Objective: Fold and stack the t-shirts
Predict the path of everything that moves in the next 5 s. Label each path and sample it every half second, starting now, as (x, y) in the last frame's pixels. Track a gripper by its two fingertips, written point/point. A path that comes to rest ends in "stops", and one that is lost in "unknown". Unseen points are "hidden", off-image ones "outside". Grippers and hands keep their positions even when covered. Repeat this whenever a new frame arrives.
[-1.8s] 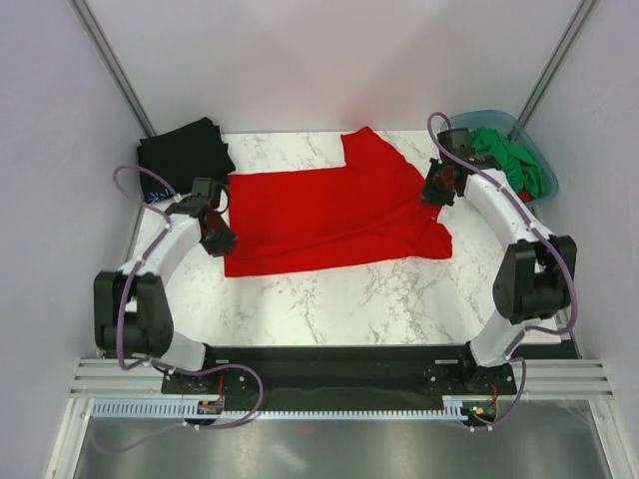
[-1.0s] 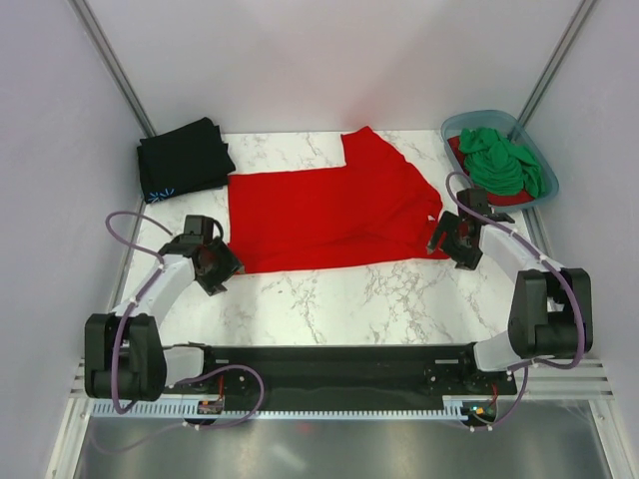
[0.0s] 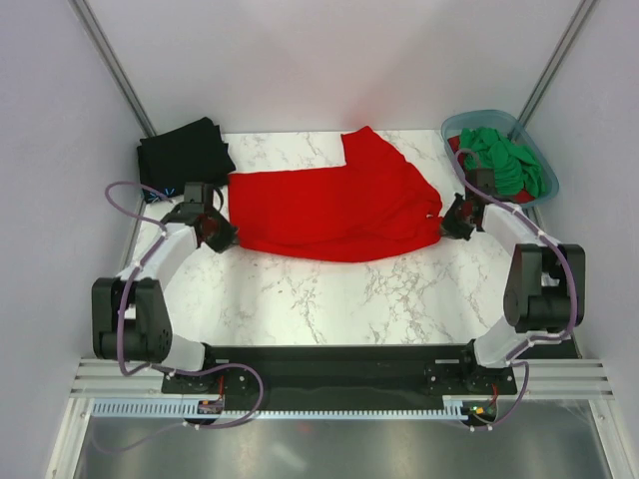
red t-shirt: (338, 207) (339, 242) (340, 244) (340, 244) (340, 244) (340, 244) (340, 244) (341, 239) (341, 241) (340, 242) (339, 252)
robot's left gripper: (238, 242)/(238, 242) (237, 297)/(237, 297) (236, 297)/(250, 280) (217, 263)/(234, 252) (218, 265)/(235, 255) (219, 265)/(235, 256) (212, 243)/(225, 236) (224, 207)/(238, 200) (225, 202)/(237, 196) (232, 199)/(232, 199) (224, 200)/(224, 200)
robot's right gripper: (441, 234)/(441, 234) (441, 289)/(441, 289) (431, 274)/(453, 293) (403, 178)/(426, 192) (378, 148)/(394, 159) (358, 160)/(364, 164) (363, 164)/(363, 164) (363, 144)/(363, 144) (358, 159)/(358, 159) (364, 160)/(364, 160) (384, 194)/(384, 194)

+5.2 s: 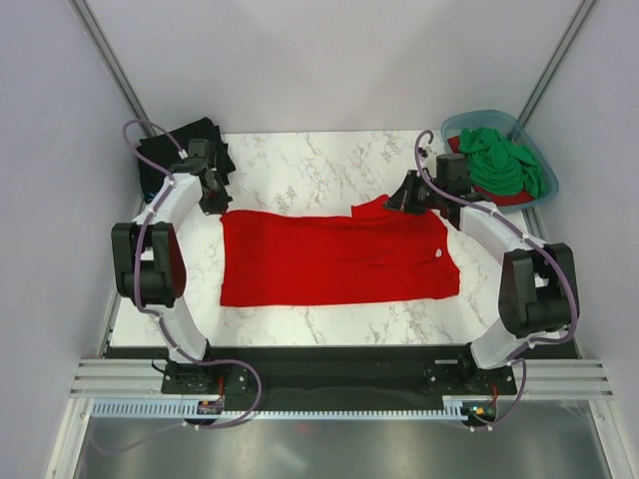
red t-shirt: (338, 255) (340, 263) (340, 265) (339, 263) (335, 256) (333, 246) stops
robot's left gripper: (224, 212)/(224, 212) (223, 234)/(223, 234) (212, 264)/(231, 253) (255, 254)/(270, 250) (271, 280)/(282, 277) (325, 307)/(336, 305) (324, 280)/(337, 277) (275, 298)/(304, 294) (272, 319)/(298, 315) (279, 328)/(298, 324) (295, 328)/(295, 328)
robot's right gripper: (386, 205)/(386, 205) (396, 227)/(396, 227) (403, 248)/(426, 254) (391, 262)/(414, 274) (379, 210)/(400, 223) (333, 166)/(353, 175) (327, 162)/(346, 171) (357, 179)/(386, 184) (371, 321)/(397, 324) (368, 327)/(372, 327) (370, 330)/(370, 330)

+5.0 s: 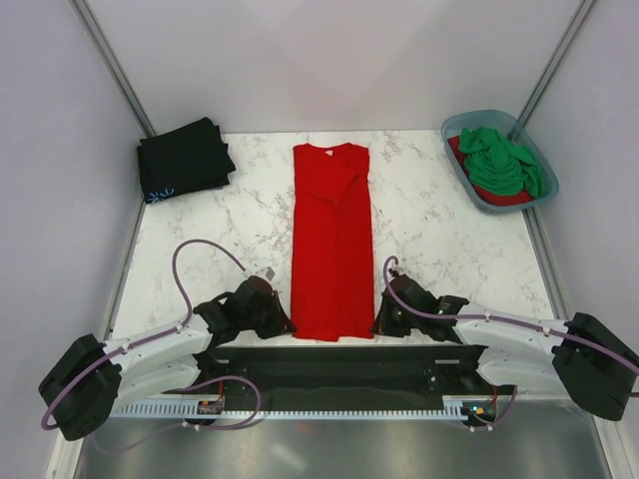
red t-shirt: (332, 242) (334, 235) (334, 218) (334, 213) (334, 212) (334, 212) (334, 212) (334, 212) (334, 212) (335, 215) (336, 235)
robot's left gripper: (295, 329)/(295, 329) (292, 301)/(292, 301) (292, 244)/(292, 244) (295, 219)/(295, 219) (297, 205)/(306, 202) (273, 213)/(281, 210) (276, 276)/(287, 272) (283, 269)/(294, 264) (290, 271)/(299, 267) (297, 268)/(297, 268) (305, 298)/(305, 298)
robot's right gripper: (371, 331)/(371, 331) (366, 302)/(366, 302) (375, 252)/(375, 252) (374, 228)/(374, 228) (366, 212)/(379, 213) (351, 207)/(366, 208) (356, 271)/(381, 275) (365, 271)/(377, 273) (367, 272)/(371, 273) (371, 274)/(371, 274) (387, 283)/(387, 283)

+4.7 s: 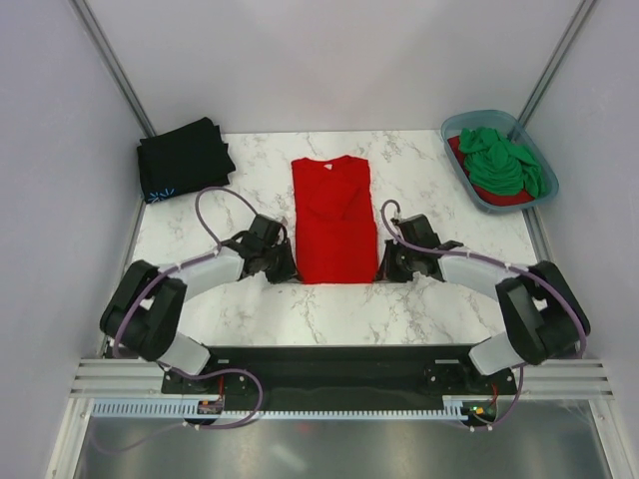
red t-shirt: (335, 221) (336, 247) (336, 257) (332, 252) (331, 243) (329, 239) (330, 238) (337, 245) (344, 248) stops
robot's left gripper: (302, 279)/(302, 279) (296, 296)/(296, 296) (295, 269)/(295, 269) (282, 239)/(282, 239) (286, 222)/(286, 222) (270, 207)/(280, 203) (300, 218)/(312, 216) (309, 277)/(316, 275) (290, 271)/(299, 269) (289, 246)/(307, 242) (300, 236)/(314, 232)
robot's right gripper: (375, 279)/(375, 279) (395, 286)/(395, 286) (393, 249)/(393, 249) (377, 221)/(377, 221) (369, 202)/(369, 202) (353, 179)/(375, 183) (345, 229)/(362, 234) (351, 262)/(361, 267) (372, 260)/(392, 263) (384, 247)/(410, 248) (388, 263)/(414, 264)

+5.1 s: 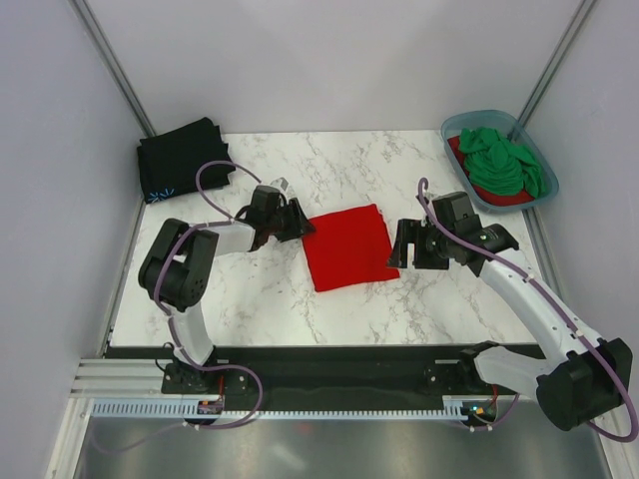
red t-shirt: (349, 247) (345, 245) (286, 204) (230, 155) (219, 144) (213, 141) (205, 138) (194, 141) (188, 146) (187, 153) (187, 153)
robot's left gripper: (304, 234)/(315, 230) (305, 225)/(305, 225) (262, 175)/(262, 175) (227, 127)/(227, 127) (202, 110)/(202, 110) (196, 107)/(196, 107) (184, 104)/(184, 104) (166, 110)/(166, 110) (152, 119)/(152, 119) (121, 141)/(148, 127) (163, 124)/(195, 111)
robot's right gripper: (388, 264)/(414, 265) (389, 272)/(415, 272) (390, 272)/(416, 272) (392, 275)/(418, 274) (390, 277)/(416, 277) (388, 279)/(414, 279) (386, 279)/(412, 279) (383, 279)/(409, 279) (379, 282)/(405, 282) (375, 283)/(400, 283) (376, 278)/(401, 277)

